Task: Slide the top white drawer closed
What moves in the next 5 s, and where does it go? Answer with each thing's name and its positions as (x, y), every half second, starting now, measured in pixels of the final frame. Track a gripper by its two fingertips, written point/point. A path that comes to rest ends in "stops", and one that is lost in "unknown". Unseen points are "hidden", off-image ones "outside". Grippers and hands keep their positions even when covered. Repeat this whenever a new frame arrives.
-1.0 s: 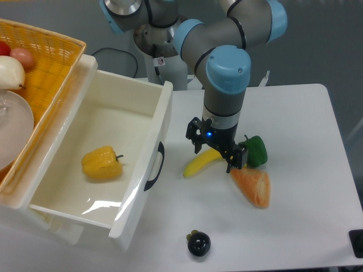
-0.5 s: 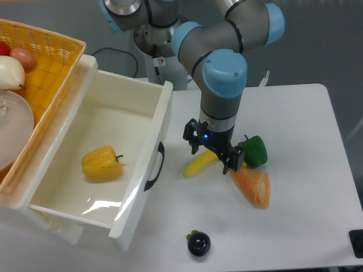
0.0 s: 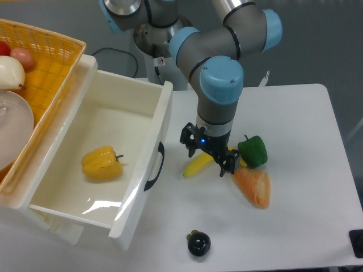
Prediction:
white drawer with black handle: (104, 155) (104, 155) (104, 155) (104, 155) (104, 155) (104, 155) (104, 155) (103, 155) (98, 152) (90, 152) (83, 150)
yellow bell pepper: (102, 163) (102, 163) (102, 163) (102, 163) (102, 163) (102, 163) (101, 163) (100, 163) (95, 160) (86, 161) (78, 158)
gripper: (223, 173)/(194, 155) (227, 172)/(198, 156) (231, 180)/(199, 170) (219, 193)/(188, 183) (213, 194)/(183, 185) (206, 195)/(176, 185) (205, 195)/(174, 185) (199, 195)/(168, 184) (193, 192)/(163, 180) (185, 192)/(155, 179) (175, 190)/(145, 177)

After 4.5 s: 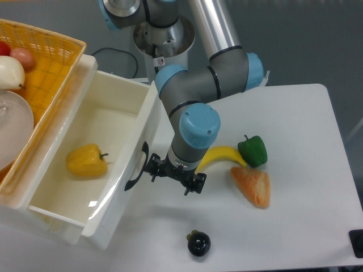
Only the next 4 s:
white drawer with black handle: (90, 152) (83, 150) (75, 148) (67, 146) (59, 144) (52, 143) (45, 141) (42, 141) (42, 141)
yellow bell pepper: (86, 161) (78, 158) (70, 155) (62, 152) (53, 150) (45, 148) hidden hidden hidden
gripper: (185, 192)/(155, 179) (175, 190)/(145, 177) (166, 188)/(136, 175) (158, 185)/(128, 170) (147, 184)/(118, 169) (138, 184)/(110, 168) (130, 183)/(102, 166) (130, 185)/(101, 167) (154, 191)/(126, 172)

